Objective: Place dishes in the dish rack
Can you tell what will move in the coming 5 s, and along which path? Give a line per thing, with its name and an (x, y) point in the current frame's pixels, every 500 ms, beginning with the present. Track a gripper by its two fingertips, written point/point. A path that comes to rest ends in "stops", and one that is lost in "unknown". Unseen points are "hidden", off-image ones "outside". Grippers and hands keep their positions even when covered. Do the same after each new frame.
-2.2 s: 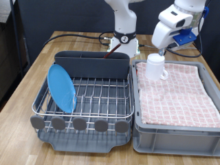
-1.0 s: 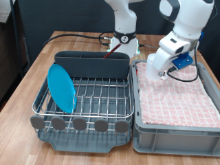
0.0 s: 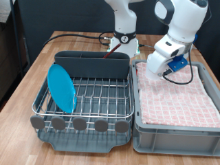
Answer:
white mug: (155, 67) (156, 62) (157, 56) (155, 51) (149, 48) (142, 50) (139, 62) (132, 63) (133, 71) (136, 82) (135, 94)
gripper: (160, 75)/(168, 71) (163, 75)/(164, 74) (164, 67)/(166, 67) (161, 56)/(163, 55) (156, 53)/(158, 53) (147, 55)/(149, 54) (144, 67)/(146, 67) (138, 68)/(140, 68) (136, 72)/(139, 72) (140, 84)/(143, 84) (139, 99)/(141, 99)

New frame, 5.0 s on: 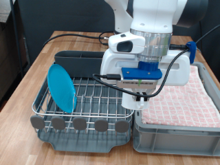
white mug: (135, 94) (131, 101) (128, 106) (126, 110) (124, 115) (121, 120) (120, 124) (121, 130) (122, 134) (121, 134) (122, 135)
gripper: (139, 99)/(141, 99) (134, 107)/(137, 107) (131, 111)/(133, 111) (128, 115)/(131, 115) (126, 120)/(129, 120) (123, 126)/(126, 126) (122, 130)/(125, 130) (122, 134)/(125, 134) (118, 135)/(129, 134) (114, 130)/(140, 127) (111, 123)/(142, 119)

